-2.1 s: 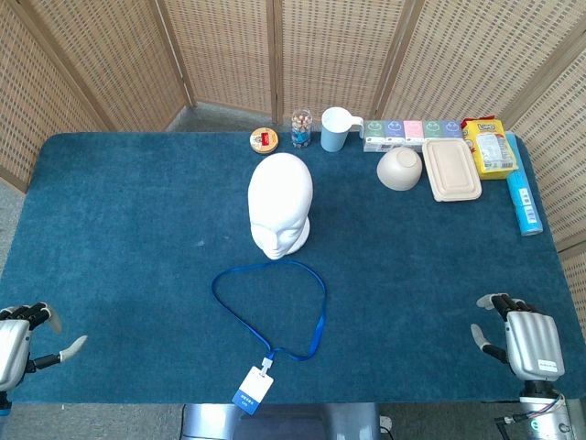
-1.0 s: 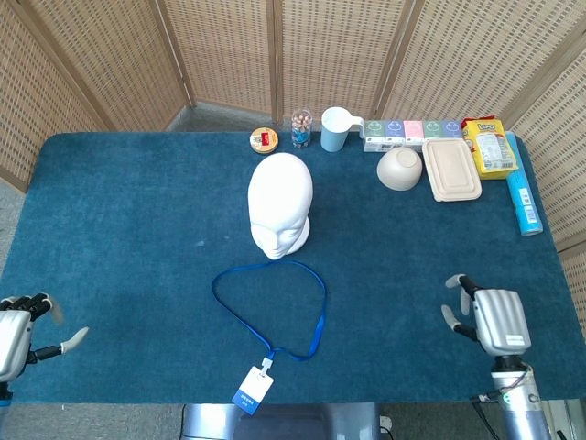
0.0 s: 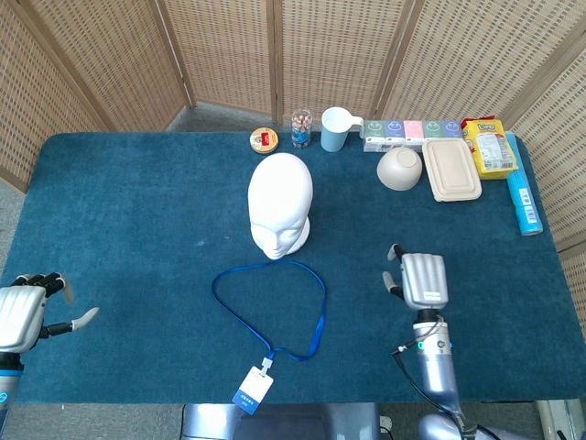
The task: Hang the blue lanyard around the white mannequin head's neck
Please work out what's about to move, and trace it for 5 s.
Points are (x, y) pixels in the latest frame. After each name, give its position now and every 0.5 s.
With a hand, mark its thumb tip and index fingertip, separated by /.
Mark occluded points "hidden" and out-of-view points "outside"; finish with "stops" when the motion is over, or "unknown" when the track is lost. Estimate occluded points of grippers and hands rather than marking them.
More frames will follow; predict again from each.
right hand: (385, 272)/(389, 258) (357, 280)/(360, 265) (338, 285)/(340, 271) (325, 291)/(326, 276) (318, 290)/(319, 276) (318, 289)/(319, 275) (321, 286)/(322, 274) (322, 284)/(324, 272) stops

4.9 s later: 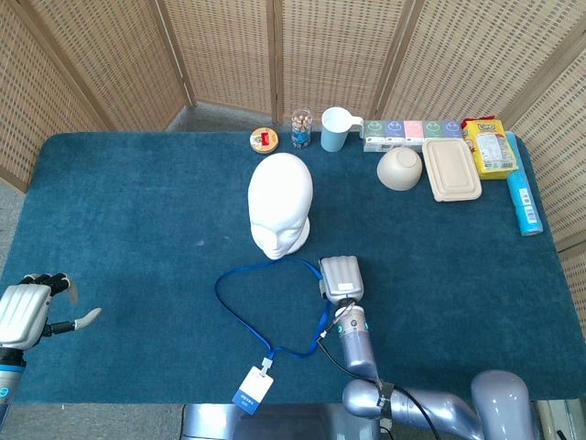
left hand: (100, 310)/(74, 302) (99, 311)/(73, 303) (101, 310)/(75, 302) (128, 300)/(103, 288) (172, 286)/(149, 275) (205, 279)/(184, 273) (219, 279)/(201, 274) (224, 280)/(211, 276) (222, 283)/(215, 276) (224, 284)/(216, 274) (226, 283)/(216, 271)

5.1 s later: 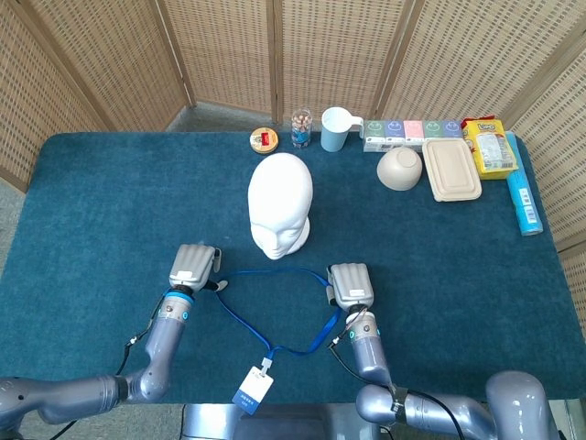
blue lanyard with badge: (276, 336) (277, 337) (278, 337) (278, 337) (277, 336) (275, 332) (272, 325) (273, 302) (278, 271) (284, 246) (289, 227)
left hand: (226, 282)/(216, 270) (227, 277)/(219, 273) (227, 275)/(220, 274) (225, 273)/(219, 273) (224, 271)/(216, 272) (222, 268)/(214, 269) (224, 262)/(217, 263) (224, 250)/(217, 250) (223, 230)/(215, 231) (219, 208)/(211, 209) (217, 188)/(209, 189)
right hand: (329, 287)/(330, 283) (330, 286)/(331, 283) (331, 286)/(333, 283) (331, 286)/(333, 283) (331, 285)/(333, 282) (327, 283)/(329, 280) (327, 275)/(329, 273) (334, 260)/(336, 257) (350, 236)/(351, 232) (366, 209)/(367, 205) (374, 186)/(376, 183)

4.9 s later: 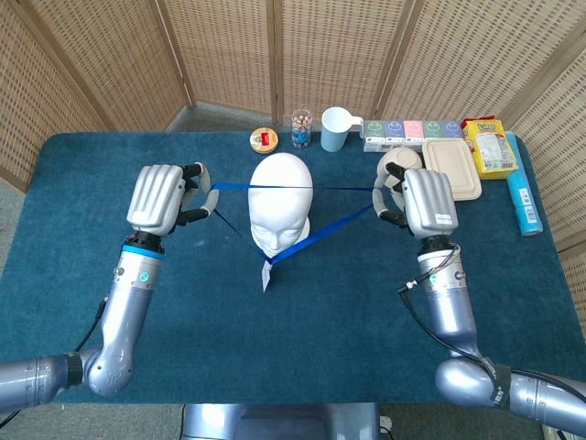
blue lanyard with badge: (288, 229) (290, 217) (287, 213) (287, 212) (286, 210) (286, 210) (286, 209) (284, 216) (277, 245) stops
left hand: (216, 190)/(208, 191) (220, 179)/(211, 181) (221, 171)/(212, 174) (222, 165)/(215, 169) (220, 165)/(212, 168) (219, 166)/(212, 169) (221, 172)/(213, 171) (224, 181)/(214, 171) (223, 185)/(212, 161) (206, 196)/(195, 169) (124, 241)/(112, 214)
right hand: (375, 190)/(377, 186) (371, 172)/(373, 169) (362, 164)/(364, 160) (359, 157)/(361, 154) (355, 154)/(359, 150) (353, 151)/(357, 147) (353, 148)/(356, 146) (351, 145)/(358, 147) (349, 139)/(361, 147) (360, 135)/(367, 141) (419, 171)/(424, 175)

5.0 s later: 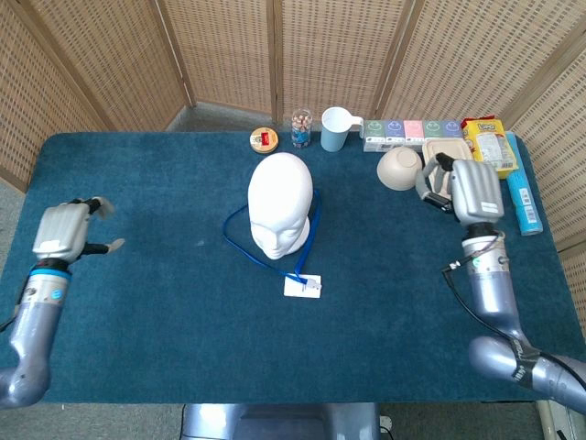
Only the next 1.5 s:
left hand: (124, 241)/(112, 214) (85, 271)/(71, 242) (63, 314)/(49, 286) (60, 337)/(46, 309)
right hand: (419, 171)/(424, 175) (465, 216)/(474, 219) (498, 264)/(510, 266) (502, 289)/(513, 291)

